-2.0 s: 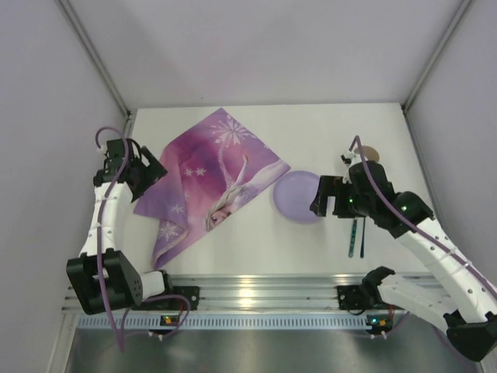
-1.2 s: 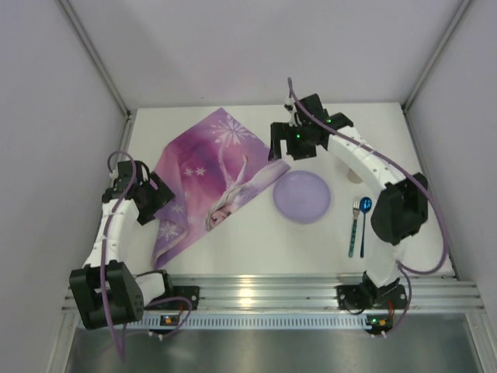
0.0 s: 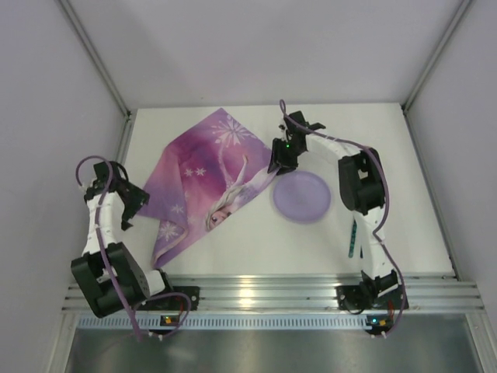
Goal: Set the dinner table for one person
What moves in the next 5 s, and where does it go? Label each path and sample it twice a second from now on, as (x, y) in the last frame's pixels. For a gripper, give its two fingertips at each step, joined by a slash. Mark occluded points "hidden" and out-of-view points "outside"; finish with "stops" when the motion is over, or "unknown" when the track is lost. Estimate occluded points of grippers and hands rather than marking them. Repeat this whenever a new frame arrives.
purple printed placemat: (208, 183) (208, 183) (208, 182) (207, 181) (207, 181) (218, 179) (226, 178) stops
lavender plate: (301, 197) (306, 204) (308, 206) (308, 207) (308, 207) (312, 209) (316, 218) (316, 233) (317, 237) (317, 237) (319, 242)
robot's left gripper: (132, 224)/(146, 205) (152, 228)/(160, 209) (151, 202)/(151, 202) (147, 201)/(147, 201) (148, 202)/(148, 202) (142, 192)/(142, 192) (142, 156)/(153, 147) (153, 167)/(168, 158) (186, 183)/(201, 176) (277, 208)/(290, 210) (289, 231)/(294, 232)
robot's right gripper: (268, 172)/(276, 174) (273, 180)/(280, 181) (278, 184)/(283, 184) (276, 173)/(295, 177) (269, 166)/(281, 169) (288, 177)/(288, 177) (319, 179)/(319, 179) (298, 198)/(299, 198) (283, 182)/(304, 182) (313, 190)/(336, 193) (329, 198)/(354, 203)

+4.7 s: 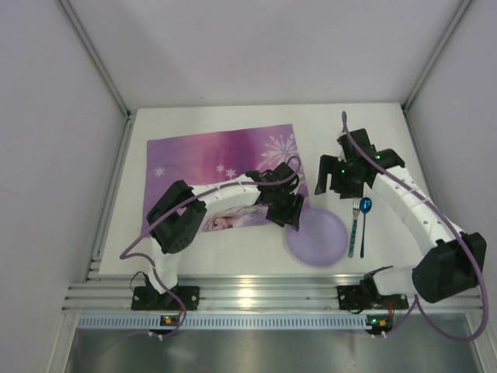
purple printed placemat: (226, 180) (226, 180) (226, 180) (226, 180) (226, 180) (226, 180) (226, 180) (226, 181) (242, 181) (254, 178) (256, 178)
lavender plate: (317, 237) (321, 245) (302, 181) (239, 159) (223, 177) (221, 178) (221, 179) (221, 179) (237, 178) (250, 176) (252, 176)
robot's left gripper: (284, 225)/(297, 228) (294, 235)/(294, 235) (272, 181)/(272, 181) (213, 168)/(213, 168) (197, 185)/(197, 185) (190, 196)/(204, 190) (184, 176)/(200, 168) (178, 185)/(194, 177) (178, 187)/(193, 178) (180, 189)/(196, 181) (181, 191)/(197, 182)
robot's right gripper: (317, 192)/(341, 196) (333, 199)/(357, 204) (335, 190)/(359, 195) (325, 176)/(348, 181) (326, 181)/(349, 185) (306, 161)/(326, 166) (292, 156)/(309, 163) (287, 159)/(292, 161) (305, 166)/(305, 166) (319, 162)/(319, 162) (319, 162)/(319, 162)

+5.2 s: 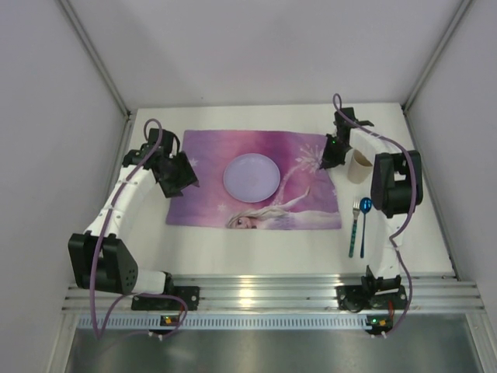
beige cup: (363, 164) (363, 164) (365, 165) (365, 166) (365, 166) (364, 160) (354, 130) (330, 140) (318, 145) stops
robot's left gripper: (183, 194)/(198, 185) (184, 193)/(199, 185) (184, 193)/(199, 185) (191, 192)/(205, 184) (192, 191)/(207, 183) (191, 189)/(206, 182) (193, 191)/(207, 184) (193, 189)/(207, 182) (192, 190)/(207, 184) (194, 190)/(208, 183) (264, 188)/(280, 189)
robot's right gripper: (321, 168)/(321, 168) (322, 157)/(323, 157) (317, 149)/(338, 155) (337, 131)/(361, 138) (345, 149)/(367, 154) (356, 158)/(357, 158) (340, 117)/(341, 117) (310, 138)/(311, 138) (301, 144)/(311, 143) (300, 126)/(328, 126) (351, 179)/(381, 187)

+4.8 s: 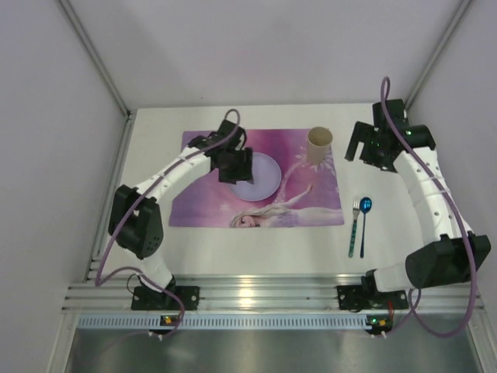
blue spoon: (364, 225) (364, 225) (364, 225) (364, 225) (369, 211) (346, 188) (304, 181) (295, 186) stops
robot's left gripper: (236, 183)/(252, 182) (286, 204)/(302, 207) (262, 213)/(279, 216) (261, 214)/(277, 216) (259, 215)/(276, 218) (262, 206)/(279, 208) (217, 188)/(235, 185) (201, 200)/(220, 197) (210, 202)/(229, 201) (293, 200)/(308, 206) (321, 233)/(334, 242)
robot's right gripper: (350, 159)/(381, 167) (355, 222)/(372, 230) (364, 217)/(373, 223) (364, 218)/(370, 221) (369, 219)/(370, 219) (353, 159)/(354, 159) (302, 173)/(302, 173) (294, 178)/(295, 178) (287, 171)/(307, 169) (351, 169)/(384, 178) (355, 201)/(387, 210)

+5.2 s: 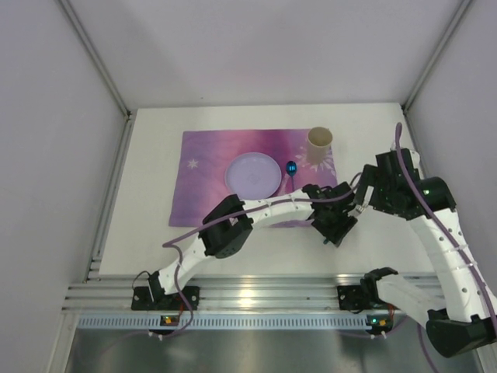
fork with teal handle: (346, 221) (348, 222) (346, 222) (298, 194) (216, 158) (204, 177) (213, 182) stops
robot's left gripper: (326, 235)/(338, 246) (334, 233)/(338, 238) (335, 235)/(336, 237) (309, 191)/(311, 192) (199, 180)/(200, 180) (205, 190)/(206, 190) (210, 198)/(212, 198) (204, 186)/(216, 186) (183, 190)/(210, 185) (150, 204)/(179, 195) (133, 202)/(162, 192)
robot's right gripper: (362, 199)/(395, 209) (388, 172)/(425, 185) (408, 158)/(448, 174) (400, 147)/(437, 165) (374, 154)/(408, 168) (364, 169)/(397, 181) (362, 171)/(395, 182) (361, 168)/(394, 179) (328, 207)/(352, 212) (319, 215)/(339, 219) (321, 218)/(342, 222)

